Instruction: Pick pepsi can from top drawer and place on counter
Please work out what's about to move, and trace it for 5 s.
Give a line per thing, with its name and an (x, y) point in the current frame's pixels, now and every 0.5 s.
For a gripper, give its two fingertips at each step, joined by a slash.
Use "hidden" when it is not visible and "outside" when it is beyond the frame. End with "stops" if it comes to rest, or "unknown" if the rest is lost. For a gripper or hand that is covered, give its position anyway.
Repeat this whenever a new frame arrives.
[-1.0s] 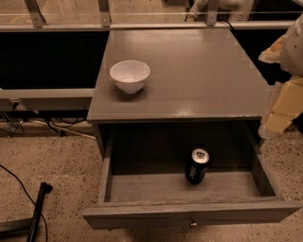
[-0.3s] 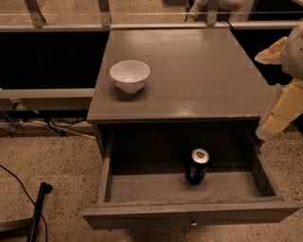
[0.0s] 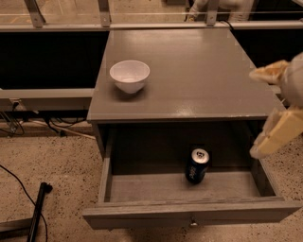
blue pepsi can: (197, 166) (197, 166) (197, 166) (197, 166) (197, 166) (197, 166) (197, 166) (197, 166) (197, 166) (195, 167) (199, 159)
robot gripper: (250, 75)/(253, 154) (239, 105)/(235, 180) (231, 114)/(218, 186) (229, 120)/(215, 190) (225, 137)/(206, 199) (222, 142)/(200, 196) (219, 141)/(195, 191) (213, 140)/(190, 185) (205, 141)/(186, 180) (197, 146)/(184, 170) (198, 139)/(188, 160)

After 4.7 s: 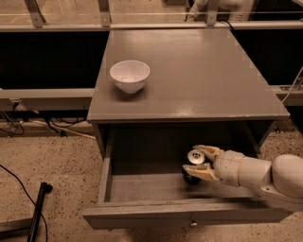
blue pepsi can: (194, 167) (201, 155) (217, 128) (229, 98) (225, 78) (220, 66) (215, 67) (214, 69) (212, 69) stops
robot gripper: (194, 147)/(183, 167) (200, 135)/(191, 156) (214, 106)/(208, 129) (224, 73)/(222, 99) (219, 54)/(219, 77) (215, 43)/(214, 62) (212, 45)/(209, 60) (211, 47)/(208, 62) (211, 46)/(206, 64) (216, 42)/(210, 69) (229, 37)/(224, 74)

